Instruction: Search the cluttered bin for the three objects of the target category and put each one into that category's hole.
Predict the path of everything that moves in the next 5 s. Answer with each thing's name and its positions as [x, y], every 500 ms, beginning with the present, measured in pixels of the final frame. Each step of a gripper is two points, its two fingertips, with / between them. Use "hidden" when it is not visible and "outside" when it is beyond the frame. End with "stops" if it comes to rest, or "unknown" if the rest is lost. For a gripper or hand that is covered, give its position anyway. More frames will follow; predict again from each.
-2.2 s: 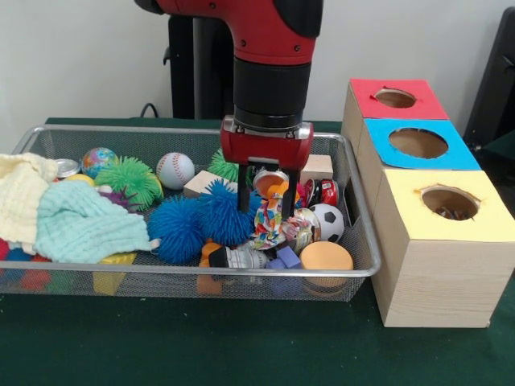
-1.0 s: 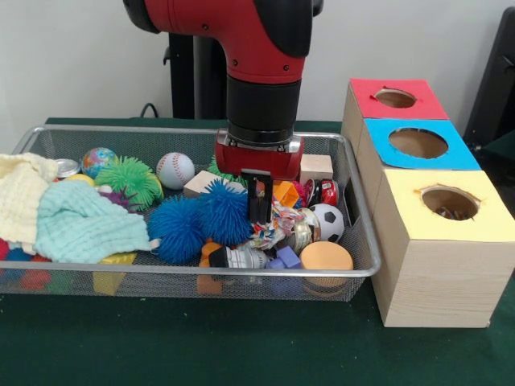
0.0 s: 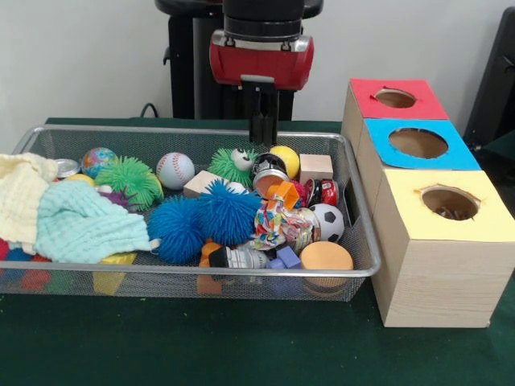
gripper: [252, 144]/[252, 144] [272, 149]/[236, 145] [290, 164]/[255, 160] [277, 190]/[243, 185] [260, 209]/[228, 204] [271, 205]/[239, 200] [278, 206]/[247, 200] [256, 224]/[225, 218] [263, 229]/[232, 223] [279, 223]/[248, 219] [279, 217]/[248, 213]

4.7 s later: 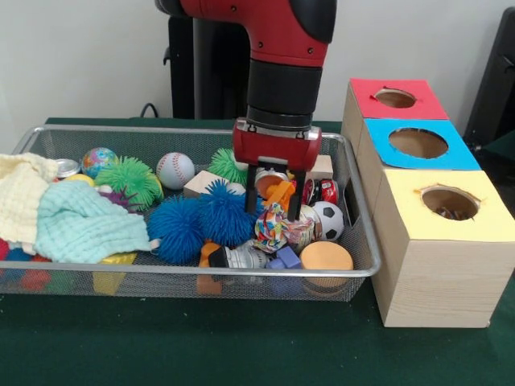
gripper: [279, 219]/[248, 215] [270, 217]/[259, 215] [269, 218]/[269, 218] [275, 219]/[264, 217] [288, 222]/[256, 219] [296, 225]/[268, 223] [285, 225]/[285, 225] [287, 222]/[287, 222] [303, 162]/[303, 162] [323, 132]/[291, 131] [320, 145]/[284, 143]

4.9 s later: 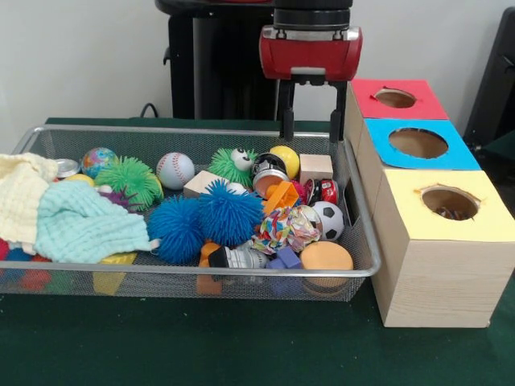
crumpled multicolored paper: [285, 230] [285, 230] [285, 230] [285, 230] [284, 231] [285, 231] [282, 233] [283, 229] [292, 207] [317, 160] [350, 128]
gripper: [321, 142]/[285, 140] [314, 167]/[278, 165] [308, 190]/[275, 187] [295, 200]/[263, 197] [277, 216]/[246, 212] [288, 226]/[258, 223] [290, 226]/[272, 224] [281, 225]/[281, 225] [293, 192]/[293, 192] [315, 142]/[315, 142] [349, 113]/[349, 113]

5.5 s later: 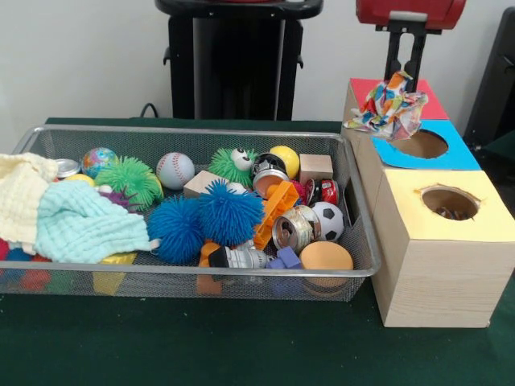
crumpled multicolored paper: [389, 109] [388, 118] [389, 146] [399, 156] [410, 155] [430, 152] [431, 157] [418, 173] [422, 177] [432, 177] [437, 179]
gripper: [389, 96]/[389, 96] [389, 106]/[389, 106] [391, 133]/[391, 133] [401, 143]/[401, 143] [412, 140]/[412, 140] [432, 138]/[432, 138] [432, 144]/[432, 144] [419, 160]/[419, 160] [425, 171]/[425, 171] [440, 167]/[440, 167] [445, 167]/[445, 167]

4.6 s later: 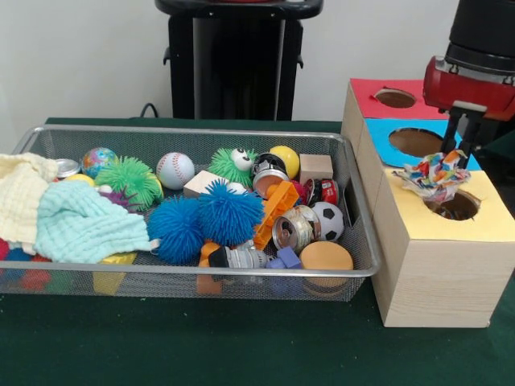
crumpled multicolored paper: [434, 177] [438, 180] [436, 184] [442, 189] [448, 194] [450, 198] [451, 201] [451, 203] [458, 206] stops
gripper: [442, 167]/[442, 167] [446, 168]/[446, 168] [441, 172]/[441, 172] [450, 177]/[450, 177] [456, 184]/[456, 184] [457, 190]/[457, 190] [458, 193]/[458, 193] [457, 199]/[457, 199] [462, 213]/[462, 213] stops

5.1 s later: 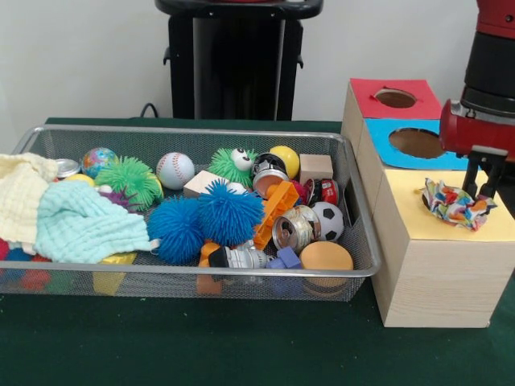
crumpled multicolored paper: [458, 206] [457, 205] [457, 205] [455, 203] [450, 201] [445, 201] [448, 202] [449, 203] [449, 202] [450, 198] [451, 187]
gripper: [463, 213]/[463, 213] [461, 213]/[461, 213] [461, 212]/[461, 212] [460, 211]/[460, 211] [447, 204]/[447, 204] [438, 203]/[438, 203] [437, 205]/[437, 205] [452, 213]/[423, 208] [452, 213]/[423, 208] [452, 209]/[423, 203] [453, 196]/[425, 191]

